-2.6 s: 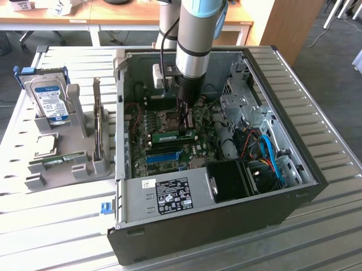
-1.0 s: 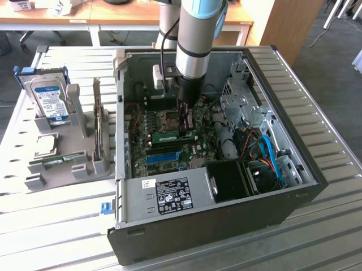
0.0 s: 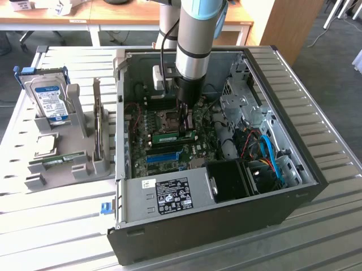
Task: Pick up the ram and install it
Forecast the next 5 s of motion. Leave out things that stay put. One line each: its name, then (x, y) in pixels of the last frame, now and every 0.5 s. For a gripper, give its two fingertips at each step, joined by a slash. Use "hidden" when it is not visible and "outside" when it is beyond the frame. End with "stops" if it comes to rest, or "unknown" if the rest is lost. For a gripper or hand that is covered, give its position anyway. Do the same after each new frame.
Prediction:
black robot gripper: (182, 137)/(182, 134) (182, 138)/(181, 133) (183, 138)/(181, 132) (183, 137)/(181, 129) (184, 132)/(181, 124) (185, 127)/(181, 119) (185, 122)/(181, 114) (186, 117)/(182, 108) (187, 114)/(182, 104) (187, 110)/(182, 100) (188, 106)/(183, 96)

